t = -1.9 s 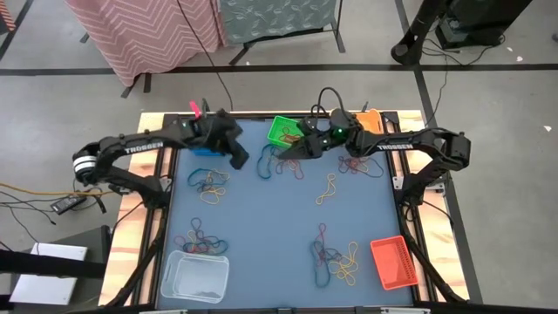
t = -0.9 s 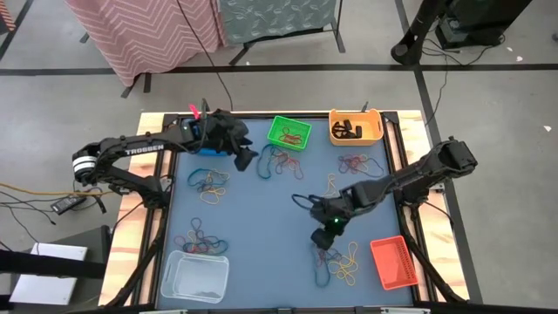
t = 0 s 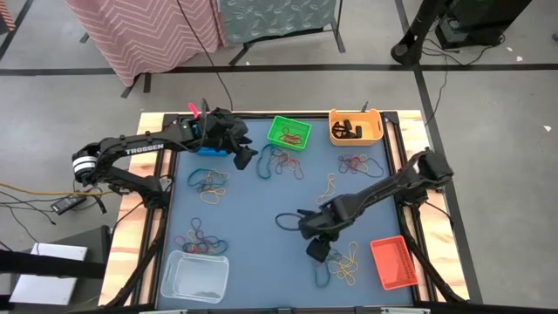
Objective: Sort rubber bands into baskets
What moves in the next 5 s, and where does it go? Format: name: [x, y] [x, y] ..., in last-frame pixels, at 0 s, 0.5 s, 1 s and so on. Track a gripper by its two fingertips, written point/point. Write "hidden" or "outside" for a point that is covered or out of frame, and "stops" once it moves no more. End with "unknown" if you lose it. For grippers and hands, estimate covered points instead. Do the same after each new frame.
teal rubber band: [321, 264] [321, 265] [315, 248] [297, 206] [272, 170] [241, 150] [213, 139] stops
robot's left gripper: [252, 142]/[258, 152] [252, 144]/[257, 154] [252, 143]/[258, 154] [253, 141]/[259, 152] [234, 102]/[240, 115] [208, 87]/[216, 98] [210, 87]/[217, 97] [210, 87]/[217, 97] [210, 87]/[217, 97] [210, 87]/[217, 97] [211, 146]/[218, 156]
robot's right gripper: [320, 251]/[326, 241] [320, 253]/[327, 243] [325, 248]/[325, 248] [319, 197]/[319, 197] [270, 163]/[270, 163] [238, 140]/[238, 140] [214, 125]/[214, 125] [217, 132]/[218, 132] [215, 146]/[222, 141] [227, 134]/[234, 125] [262, 115]/[268, 102]

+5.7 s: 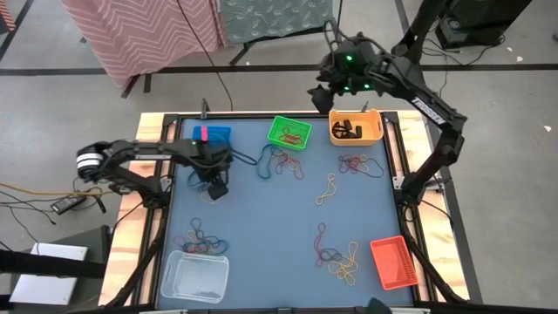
teal rubber band: [206, 178] [206, 178] [212, 173] [232, 151] [210, 143] stops
robot's left gripper: [213, 178]/[219, 189] [214, 180]/[218, 187] [217, 178]/[217, 178] [223, 138]/[223, 139] [214, 135]/[214, 135] [218, 119]/[218, 119] [212, 124]/[212, 124] [209, 138]/[209, 138] [210, 128]/[217, 134] [241, 152]/[245, 165] [262, 170]/[259, 184]

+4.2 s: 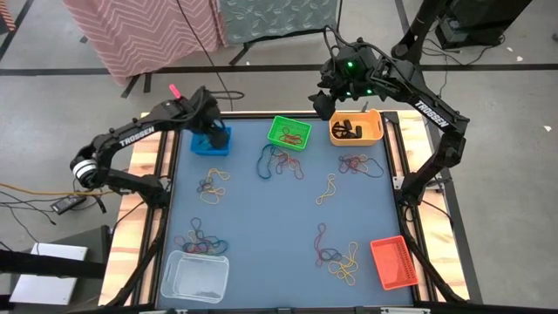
teal rubber band: [267, 161] [267, 161] [267, 161] hidden [223, 128] [220, 134] [217, 139] stops
robot's left gripper: [212, 127]/[221, 135] [257, 166]/[255, 181] [262, 173]/[259, 186] [261, 179]/[261, 179] [245, 131]/[245, 131] [223, 131]/[223, 131] [207, 144]/[207, 144] [204, 141]/[210, 147] [212, 140]/[220, 151] [214, 216]/[213, 230] [226, 231]/[222, 245]

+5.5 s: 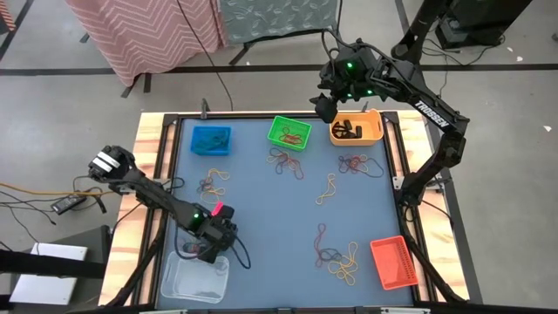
teal rubber band: [208, 247] [214, 207] [221, 168] [217, 136] [216, 137] [215, 139] hidden hidden hidden hidden hidden
robot's left gripper: [230, 232]/[226, 243] [226, 228]/[226, 228] [223, 171]/[224, 171] [215, 117]/[215, 117] [210, 126]/[211, 126] [211, 120]/[215, 123] [215, 113]/[224, 121] [242, 133]/[248, 139] [244, 125]/[249, 131] stops
robot's right gripper: [310, 102]/[318, 89] [311, 103]/[318, 89] [310, 102]/[318, 88] [308, 98]/[316, 86] [307, 98]/[316, 87] [307, 98]/[316, 87] [311, 110]/[319, 99] [338, 193]/[345, 183] [330, 203]/[340, 194] [324, 186]/[336, 183] [326, 187]/[338, 187]

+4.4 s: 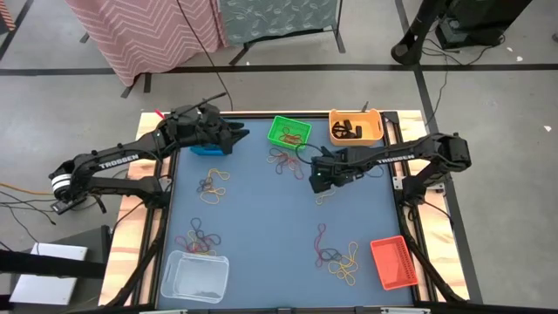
yellow rubber band: [327, 189] [327, 189] [325, 190] [329, 199] [360, 235] [387, 251] [391, 258] stops
robot's right gripper: [325, 185]/[336, 182] [326, 186]/[337, 185] [334, 189]/[335, 189] [328, 184]/[328, 184] [368, 233]/[368, 233] [397, 259]/[397, 259] [403, 261]/[405, 260] [398, 259]/[400, 257] [376, 271]/[384, 266] [343, 270]/[349, 264] [348, 243]/[352, 233]

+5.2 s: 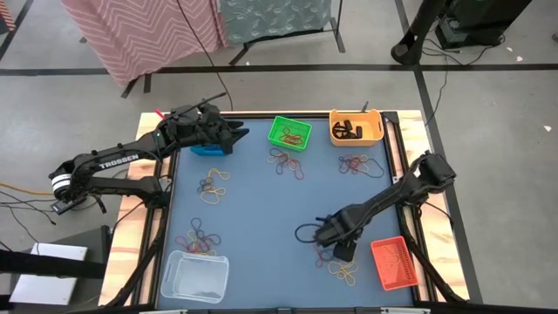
yellow rubber band: [344, 259] [344, 259] [345, 257] hidden hidden hidden hidden [392, 257] stops
yellow rubber band: [346, 271] [346, 271] [347, 270] [349, 266] [349, 266] [349, 266] [349, 266] [349, 266] [349, 266] [349, 266] [352, 246]
robot's right gripper: [350, 244]/[354, 233] [356, 248]/[360, 237] [354, 229]/[354, 229] [366, 216]/[366, 216] [408, 251]/[408, 251] [401, 258]/[402, 258] [402, 254]/[404, 252] [370, 273]/[375, 261] [349, 256]/[355, 243] [352, 256]/[357, 244] [359, 233]/[359, 232]

